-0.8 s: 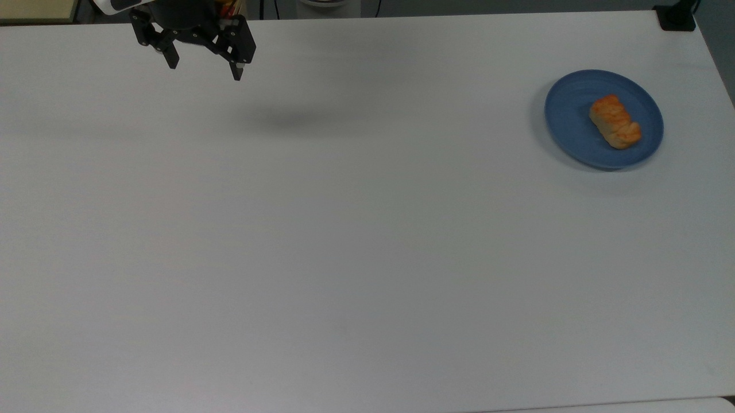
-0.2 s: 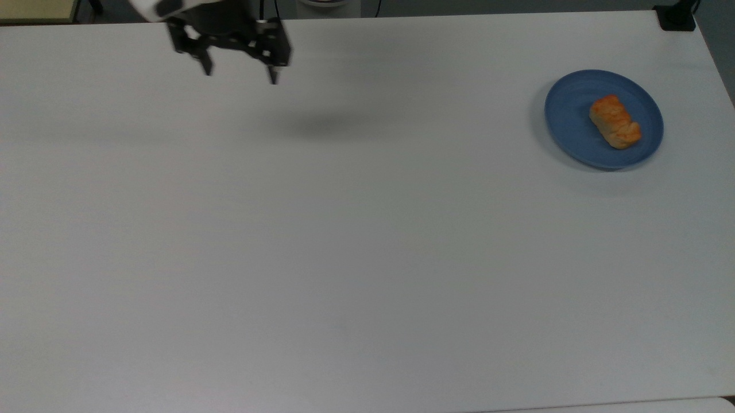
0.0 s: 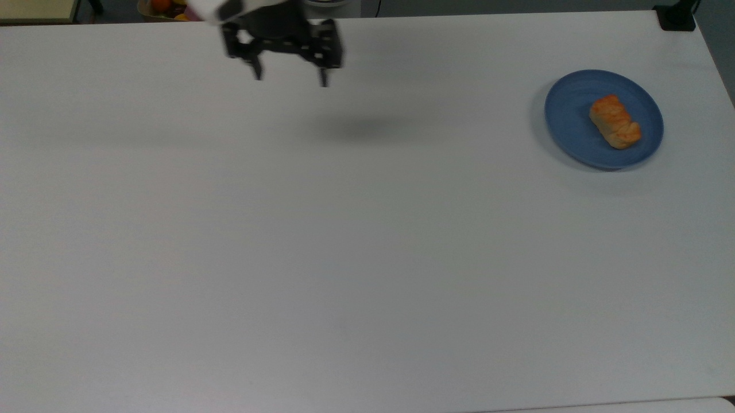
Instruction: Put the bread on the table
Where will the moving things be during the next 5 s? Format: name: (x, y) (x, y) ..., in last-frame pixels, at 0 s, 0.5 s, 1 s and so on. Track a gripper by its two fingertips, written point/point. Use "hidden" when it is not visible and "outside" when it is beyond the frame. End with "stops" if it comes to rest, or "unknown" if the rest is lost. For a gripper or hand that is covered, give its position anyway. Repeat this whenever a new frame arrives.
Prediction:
golden bread roll: (616, 122) (616, 122) (616, 122) (616, 122) (619, 128) (622, 131) (616, 124) (545, 111) (399, 101) (286, 106) (258, 122)
gripper: (264, 76)/(323, 82) (437, 67)/(500, 67) (549, 87)/(604, 77) (608, 98)/(655, 83) (610, 124)/(652, 112) (620, 129)/(633, 125) (617, 119)/(621, 118) (570, 96)/(574, 96) (396, 91)/(401, 91) (272, 104)/(276, 104) (266, 122)/(270, 122)

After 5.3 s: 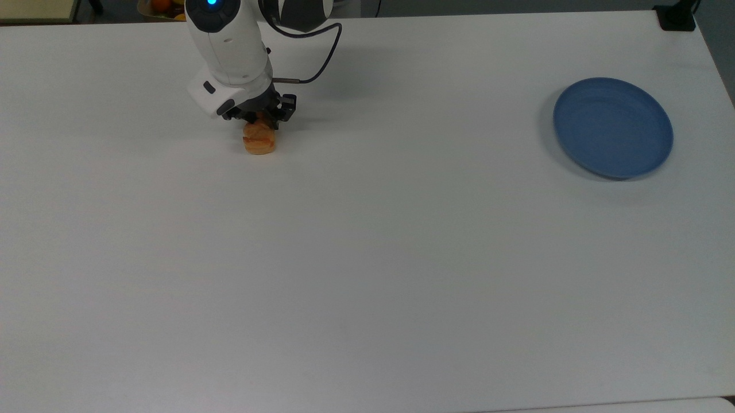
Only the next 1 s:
golden bread roll: (260, 127) (239, 126) (234, 118)
gripper: (259, 125)/(276, 126) (236, 119)/(282, 121) (224, 98)/(273, 103)

